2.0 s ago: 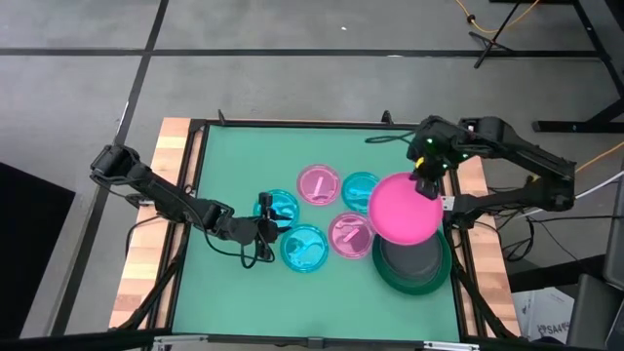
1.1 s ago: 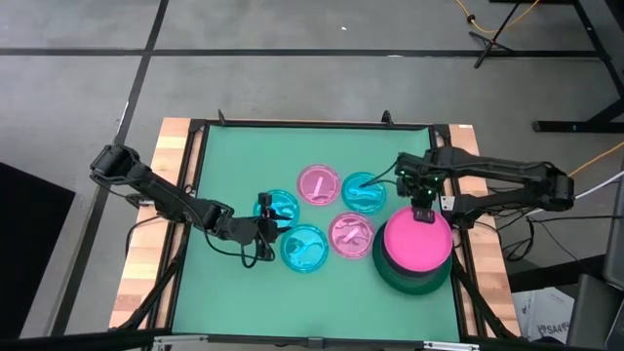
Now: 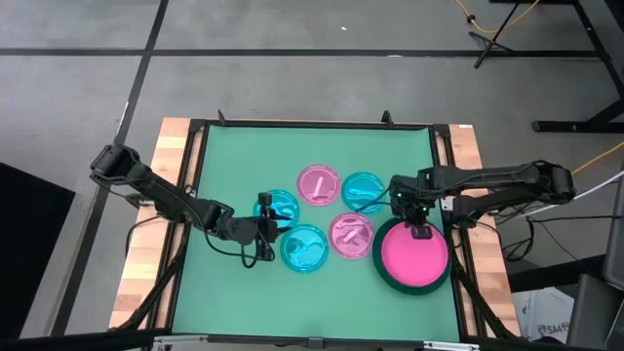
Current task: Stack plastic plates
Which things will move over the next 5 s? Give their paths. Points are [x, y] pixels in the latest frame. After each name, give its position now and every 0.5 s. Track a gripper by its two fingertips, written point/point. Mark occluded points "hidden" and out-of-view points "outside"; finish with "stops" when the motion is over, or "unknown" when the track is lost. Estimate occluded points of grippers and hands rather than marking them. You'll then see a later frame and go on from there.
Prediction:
robot's right gripper: [405, 225]/[405, 225] [404, 229]/[403, 228] [404, 229]/[402, 224] [404, 228]/[402, 222] [404, 231]/[402, 224] [401, 228]/[399, 221] [389, 205]/[389, 198] [386, 176]/[387, 170] [382, 169]/[384, 164] [376, 175]/[377, 170] [374, 177]/[375, 171]

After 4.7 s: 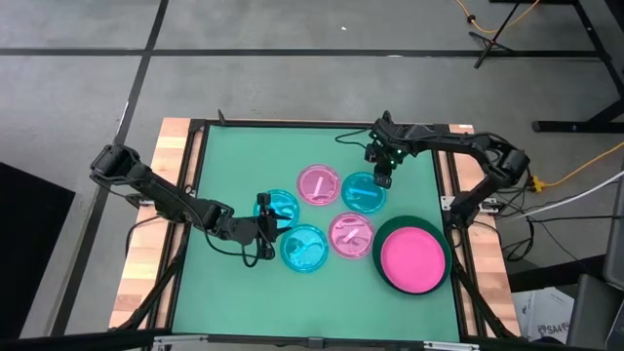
small translucent blue plate: [364, 193] [364, 193] [364, 193] [364, 194] [364, 194] [366, 196] [367, 198] [368, 200] [368, 202] stops
robot's right gripper: [374, 176]/[375, 171] [374, 176]/[375, 171] [373, 176]/[374, 171] [372, 181]/[373, 176] [372, 181]/[373, 176] [373, 179]/[373, 178] [373, 178]/[373, 178] [371, 181]/[371, 181] [371, 176]/[371, 176] [369, 161]/[369, 161] [366, 168]/[366, 168]

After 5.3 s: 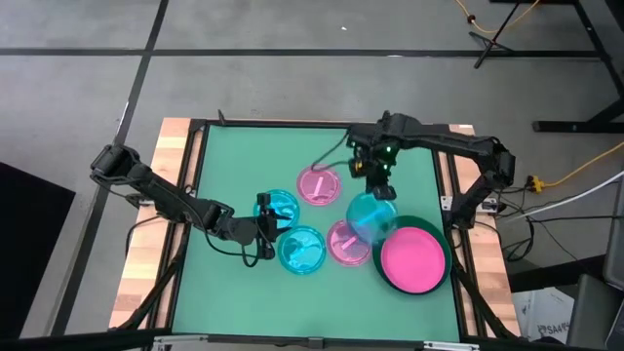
small translucent blue plate: [371, 217] [398, 253] [419, 255] [414, 255] stops
robot's left gripper: [291, 219]/[292, 227] [291, 220]/[292, 227] [291, 221]/[292, 228] [291, 221]/[292, 228] [291, 221]/[292, 228] [291, 221]/[292, 228] [291, 220]/[292, 227] [292, 205]/[294, 212] [291, 193]/[293, 199] [260, 187]/[264, 192] [254, 193]/[259, 197]
robot's right gripper: [368, 193]/[368, 193] [384, 227]/[384, 227] [404, 235]/[404, 235] [397, 238]/[397, 238] [396, 233]/[396, 233] [398, 235]/[395, 232] [397, 232]/[394, 228] [396, 225]/[392, 220] [380, 208]/[377, 202] [372, 207]/[370, 201] [365, 209]/[363, 203]

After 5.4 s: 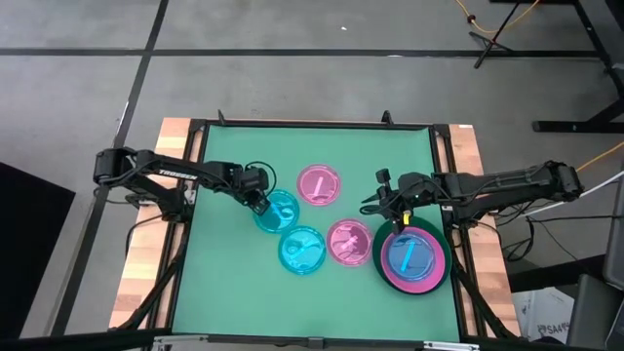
small translucent blue plate: [276, 212] [276, 212] [277, 212] [277, 214] [279, 213] [286, 207] [295, 202] [309, 197] [316, 183] [317, 174] [317, 173]
robot's left gripper: [254, 197]/[258, 200] [254, 199]/[259, 203] [257, 203]/[262, 207] [259, 205]/[260, 205] [260, 205]/[260, 205] [264, 195]/[264, 195] [277, 192]/[277, 192] [291, 187]/[291, 187] [295, 172]/[295, 172] [293, 167]/[293, 167] [293, 166]/[293, 166]
robot's right gripper: [364, 208]/[362, 202] [364, 208]/[362, 202] [364, 208]/[362, 202] [364, 208]/[362, 202] [364, 208]/[362, 202] [364, 208]/[362, 202] [364, 206]/[362, 200] [363, 195]/[363, 189] [357, 176]/[359, 170] [345, 172]/[348, 166] [341, 170]/[345, 164]

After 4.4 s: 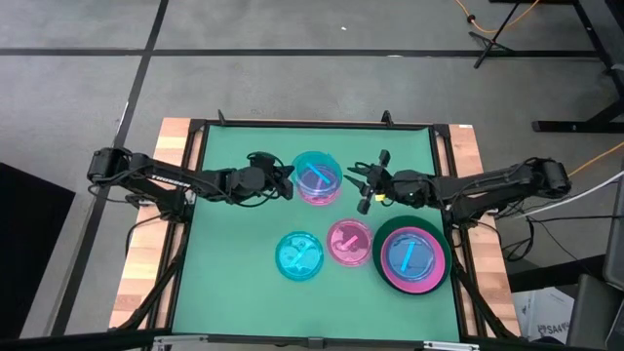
small translucent blue plate: [317, 175] [317, 173] [317, 172] [317, 171] [317, 171] [317, 171] [318, 176] [323, 179] [338, 184] [362, 212] [394, 246]
robot's left gripper: [294, 167]/[294, 167] [293, 166]/[293, 166] [293, 166]/[293, 166] [294, 165]/[294, 165] [294, 165]/[294, 165] [294, 166]/[295, 166] [298, 176]/[301, 179] [297, 181]/[300, 185] stops
robot's right gripper: [346, 174]/[348, 168] [342, 170]/[345, 165] [341, 170]/[344, 165] [339, 172]/[343, 167] [340, 170]/[341, 169] [340, 170]/[340, 170] [340, 169]/[340, 169] [340, 166]/[340, 166] [357, 164]/[357, 164] [376, 188]/[376, 188] [397, 227]/[397, 227]

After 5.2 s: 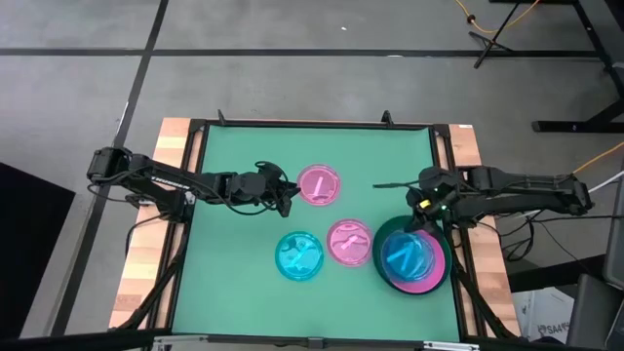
robot's right gripper: [405, 231]/[405, 231] [416, 229]/[416, 229] [416, 232]/[416, 232] [416, 233]/[416, 233] [415, 233]/[416, 232] [415, 232]/[415, 228] [415, 232]/[415, 228] [411, 230]/[411, 226] [379, 208]/[380, 203] [355, 186]/[357, 182] [342, 174]/[345, 170]

